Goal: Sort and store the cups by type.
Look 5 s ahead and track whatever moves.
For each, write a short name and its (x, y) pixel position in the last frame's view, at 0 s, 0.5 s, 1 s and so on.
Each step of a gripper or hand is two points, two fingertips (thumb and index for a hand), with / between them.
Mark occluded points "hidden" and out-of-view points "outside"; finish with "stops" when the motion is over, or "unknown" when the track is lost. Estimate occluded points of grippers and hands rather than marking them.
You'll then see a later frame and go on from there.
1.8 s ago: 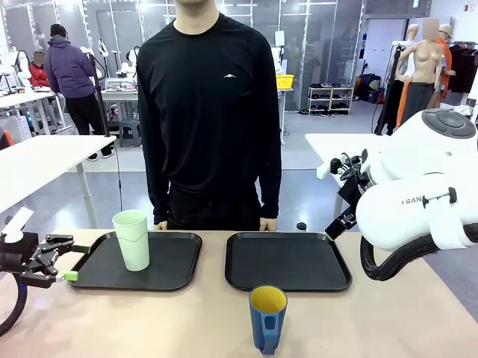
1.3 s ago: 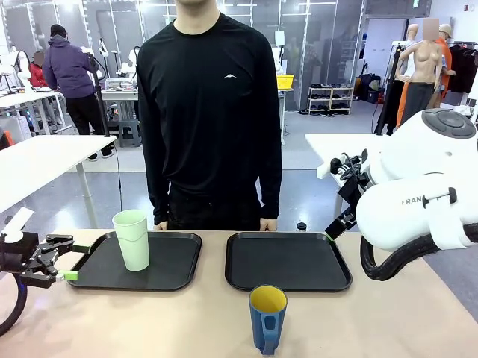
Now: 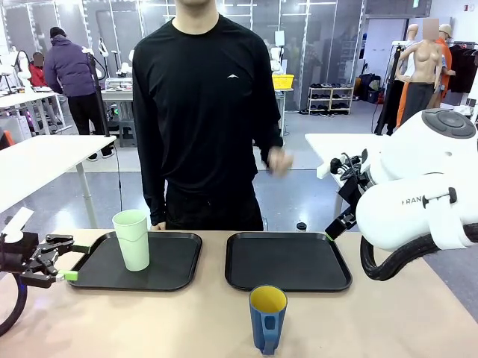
hand on the right: (273, 169)/(282, 174) (259, 189)/(269, 205) (247, 205)/(257, 231) (244, 209)/(254, 235) (244, 214)/(254, 243) (245, 220)/(254, 251) (246, 220)/(256, 252) stops
robot's right gripper: (356, 218)/(330, 236) (356, 218)/(330, 236) (356, 218)/(330, 236) (351, 223)/(330, 245) (347, 232)/(334, 260) (348, 232)/(336, 260) (322, 256)/(325, 288) (324, 279)/(335, 311) (310, 282)/(317, 313) (310, 293)/(319, 325) (301, 295)/(311, 328)

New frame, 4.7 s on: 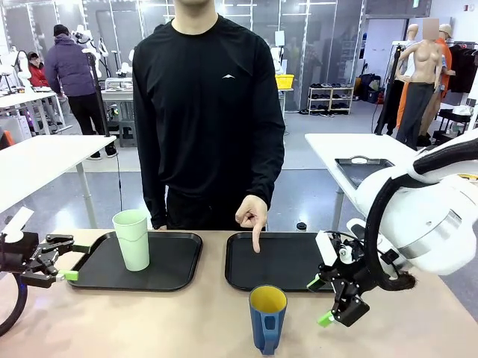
blue mug with yellow interior: (267, 318) (267, 318) (267, 318) (267, 318) (267, 318) (268, 318) (267, 318) (267, 320) (268, 306) (270, 278) (272, 249)
hand on the right: (249, 220)/(257, 251) (250, 221)/(259, 253) (249, 219)/(258, 249) (250, 215)/(259, 245) (249, 213)/(258, 243) (247, 214)/(256, 244) (246, 215)/(255, 245) (246, 215)/(255, 245) (243, 213)/(237, 231) (253, 219)/(252, 231) (263, 225)/(267, 231)
robot's right gripper: (310, 292)/(319, 324) (290, 298)/(301, 332) (282, 309)/(292, 343) (275, 305)/(282, 339) (267, 306)/(274, 340) (258, 307)/(266, 341) (253, 305)/(260, 335) (252, 314)/(257, 337) (255, 299)/(259, 324) (260, 251)/(264, 272) (261, 245)/(264, 265)

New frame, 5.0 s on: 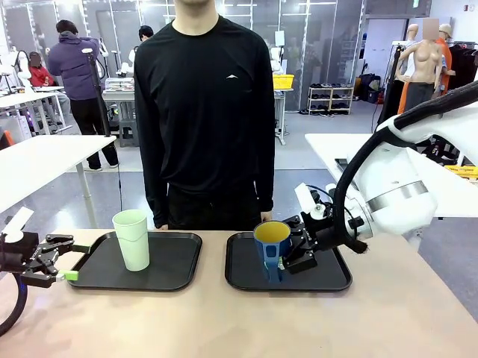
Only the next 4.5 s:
blue mug with yellow interior: (272, 249) (278, 237) (285, 232) (285, 238) (286, 243) stops
robot's right gripper: (261, 245)/(264, 265) (264, 238)/(266, 258) (275, 227)/(276, 243) (276, 234)/(277, 247) (277, 238)/(278, 251) (279, 236)/(280, 253) (285, 238)/(287, 254) (300, 240)/(303, 255) stops

